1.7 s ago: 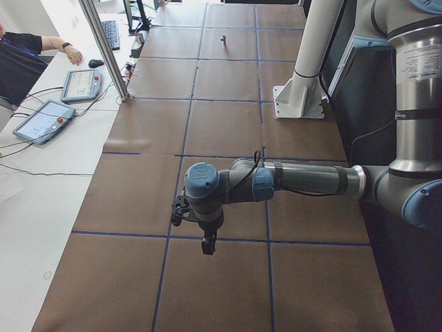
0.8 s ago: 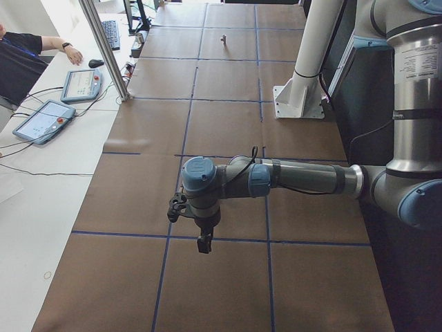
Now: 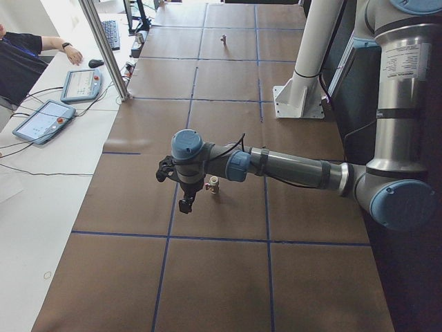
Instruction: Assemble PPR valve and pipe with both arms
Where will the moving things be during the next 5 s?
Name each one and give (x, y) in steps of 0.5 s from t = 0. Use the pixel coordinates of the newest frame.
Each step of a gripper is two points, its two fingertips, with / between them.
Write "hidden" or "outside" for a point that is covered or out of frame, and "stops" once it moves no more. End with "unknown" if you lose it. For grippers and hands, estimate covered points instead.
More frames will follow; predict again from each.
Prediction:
white and brass PPR valve with red handle: (214, 185) (214, 185) (214, 185) (214, 185) (214, 185) (214, 185) (215, 162) (217, 136) (218, 107) (220, 90) (220, 94)
robot's left gripper: (190, 209)/(200, 188) (202, 195)/(205, 176) (210, 191)/(213, 173) (212, 189)/(215, 171) (213, 185)/(215, 177) (213, 182)/(214, 175) (213, 168)/(215, 161) (213, 127)/(214, 121) (223, 94)/(222, 90) (218, 87)/(217, 83) (220, 92)/(219, 88)

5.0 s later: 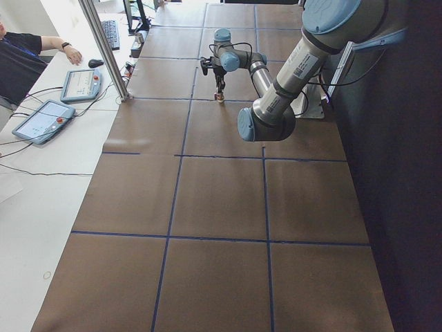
robot's left gripper: (220, 92)/(219, 88) (221, 94)/(218, 87) (222, 92)/(220, 81) (221, 106)/(223, 94) (206, 137)/(213, 124) (188, 192)/(199, 174) (201, 231)/(208, 207) stops
robot's right gripper: (222, 3)/outside (222, 3)/outside (222, 3)/outside (222, 3)/outside (221, 4)/outside (217, 9)/(216, 4) (216, 17)/(215, 12) (221, 32)/(220, 26) (223, 40)/(222, 33) (225, 40)/(223, 34) (224, 40)/(224, 37)

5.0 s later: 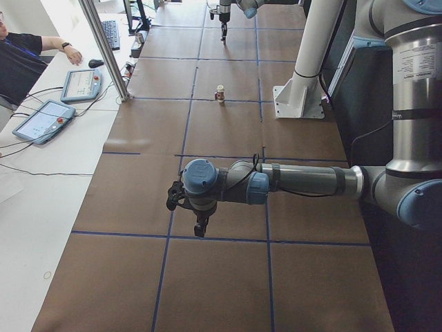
small metal pipe fitting: (224, 39) (219, 43) (213, 46) (212, 53) (218, 67) (220, 76) (222, 82) (221, 83) stops
robot's left gripper: (203, 231)/(210, 206) (204, 230)/(210, 206) (205, 235)/(210, 210) (204, 241)/(210, 217) (203, 239)/(208, 215) stops
robot's right gripper: (224, 40)/(224, 37) (223, 39)/(223, 37) (213, 41)/(213, 39) (210, 54)/(211, 52) (215, 67)/(217, 64) (222, 78)/(224, 76) (220, 81)/(223, 78) stops

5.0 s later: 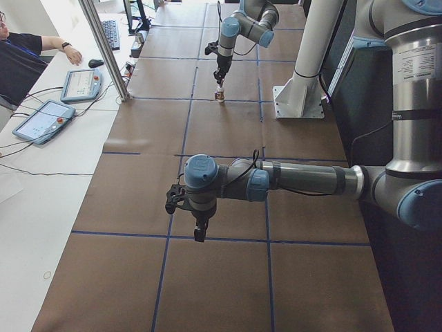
robot's left gripper: (203, 237)/(208, 213) (202, 237)/(208, 213) (202, 237)/(208, 213) (203, 238)/(208, 214) (203, 241)/(208, 217) (206, 244)/(211, 219) (210, 245)/(214, 221) (214, 247)/(218, 223) (218, 246)/(223, 221) (223, 247)/(227, 222) (224, 248)/(227, 223)
robot's right gripper: (220, 84)/(223, 81) (221, 85)/(224, 82) (220, 85)/(224, 81) (216, 84)/(224, 75) (205, 69)/(211, 60) (194, 44)/(197, 36) (199, 23)/(198, 16) (211, 8)/(208, 2) (221, 2)/outside stops

